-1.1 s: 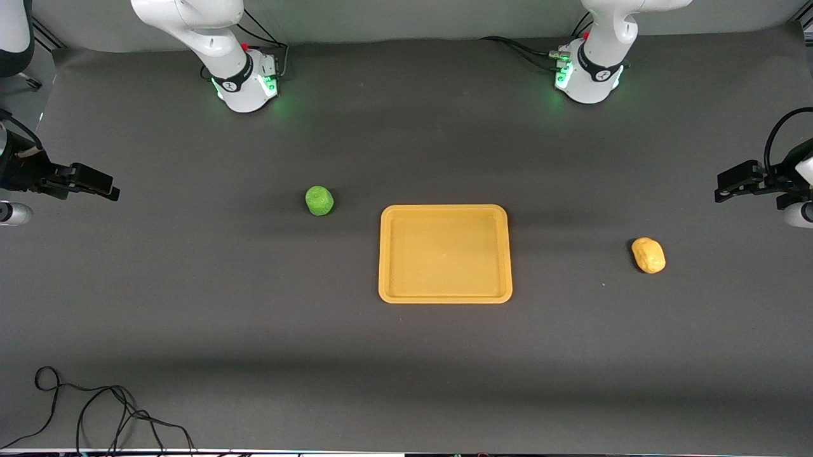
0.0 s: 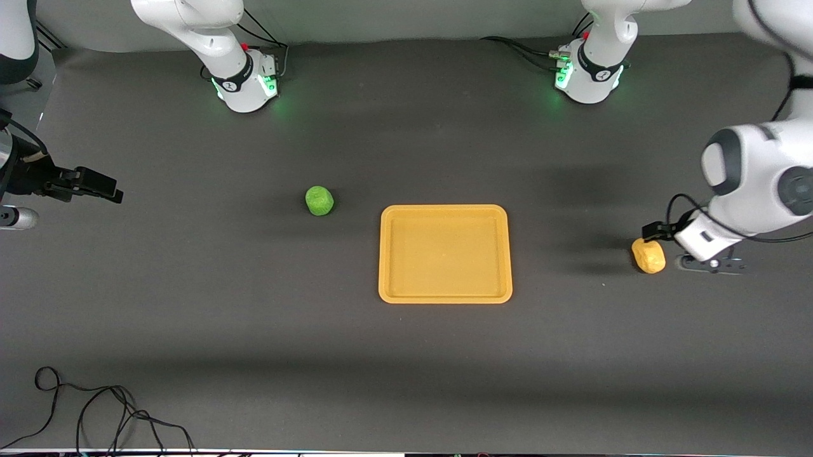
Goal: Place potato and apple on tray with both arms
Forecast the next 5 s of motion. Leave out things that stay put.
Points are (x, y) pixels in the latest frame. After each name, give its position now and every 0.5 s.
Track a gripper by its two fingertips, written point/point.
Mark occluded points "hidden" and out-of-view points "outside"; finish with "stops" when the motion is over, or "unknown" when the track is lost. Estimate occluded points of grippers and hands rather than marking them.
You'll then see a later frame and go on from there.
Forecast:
green apple: (319, 201) (319, 201) (319, 201) (319, 201) (319, 201) (319, 201) (319, 201) (314, 200) (304, 199) (294, 197) hidden
yellow potato: (648, 255) (648, 255) (657, 253) hidden hidden hidden hidden hidden hidden (489, 261) (489, 261)
robot's left gripper: (647, 239)/(684, 241) (630, 254)/(659, 256) (641, 254)/(662, 256) (546, 261)/(567, 260) (493, 259)/(512, 258) (482, 259)/(514, 258) (482, 260)/(516, 258) (489, 253)/(525, 251) (589, 248)/(633, 247) (700, 212)/(753, 217) (699, 208)/(751, 213)
robot's right gripper: (73, 197)/(120, 198) (156, 186)/(202, 185) (248, 147)/(289, 146) (260, 151)/(299, 150) (287, 177)/(321, 174) (302, 198)/(333, 196) (303, 200)/(333, 199) (304, 208)/(326, 207) (278, 202)/(304, 203) (261, 190)/(292, 190) (365, 197)/(396, 201)

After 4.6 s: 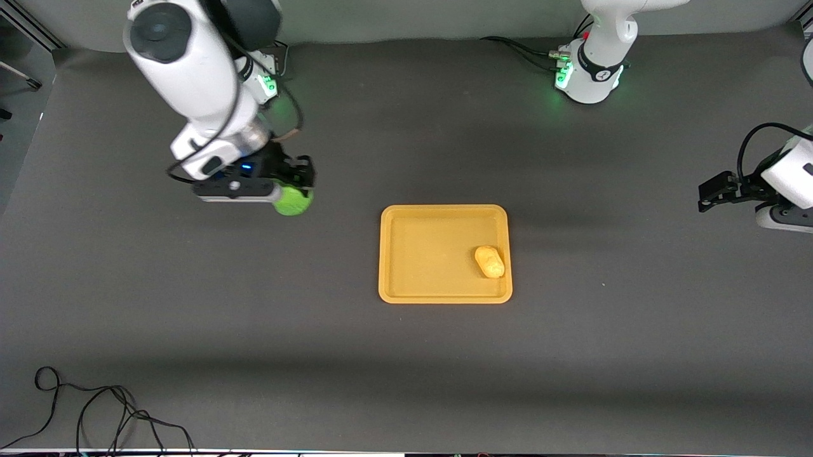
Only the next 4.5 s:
green apple: (291, 197) hidden hidden hidden hidden (440, 258) stops
robot's right gripper: (276, 194)/(307, 194) (398, 197)/(428, 202) (426, 231)/(452, 236) (426, 254)/(450, 259) (423, 252)/(457, 259) (387, 208)/(430, 219) (233, 204)/(283, 209) (86, 201)/(136, 203) (33, 200)/(83, 203) (45, 201)/(94, 202)

